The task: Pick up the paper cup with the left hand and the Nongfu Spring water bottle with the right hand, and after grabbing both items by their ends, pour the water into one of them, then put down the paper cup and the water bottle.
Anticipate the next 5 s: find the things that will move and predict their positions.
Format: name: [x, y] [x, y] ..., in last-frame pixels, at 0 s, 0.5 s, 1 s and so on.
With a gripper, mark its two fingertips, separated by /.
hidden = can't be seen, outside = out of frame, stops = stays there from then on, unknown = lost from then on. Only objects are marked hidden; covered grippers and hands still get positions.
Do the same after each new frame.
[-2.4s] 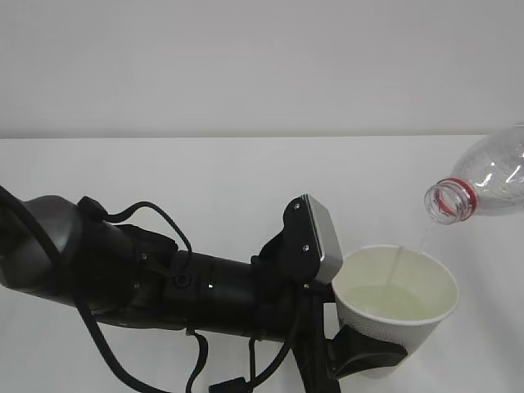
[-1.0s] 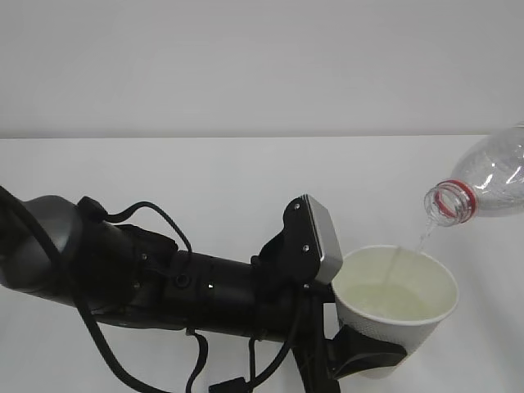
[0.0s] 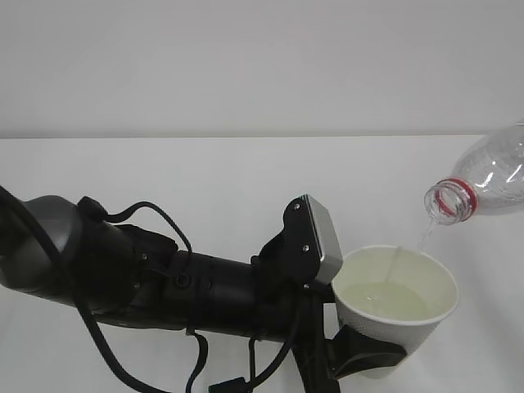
clear water bottle with red label: [486, 174] [486, 174] [486, 174] [486, 174] [486, 173] [489, 166] [497, 146] [512, 116] [512, 149] [510, 177] [504, 198]
robot's right gripper: outside outside outside outside outside outside [522, 163]/outside [518, 155]/outside [517, 136]/outside [492, 168]/outside [474, 183]/[517, 173]

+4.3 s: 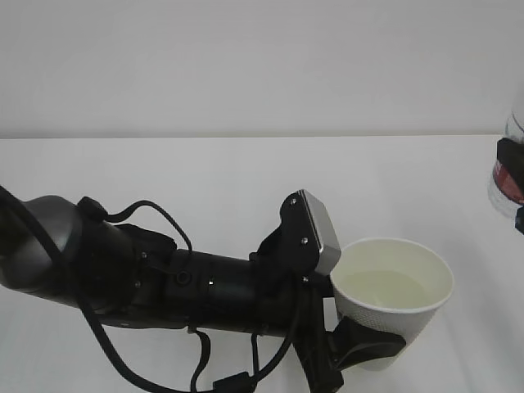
clear water bottle with red label: [513, 168] [507, 189] [501, 210] [495, 219] [490, 207] [480, 199] [479, 198] [477, 199] stops
robot's right gripper: [506, 149]/outside [480, 177]/outside [478, 199]/[521, 192] [475, 228]/[517, 224] [460, 214]/[500, 210] [446, 215]/[484, 212] [445, 216]/[484, 213] [440, 211]/[488, 209] [436, 222]/[486, 220] [439, 244]/[490, 241] [450, 248]/[502, 244]

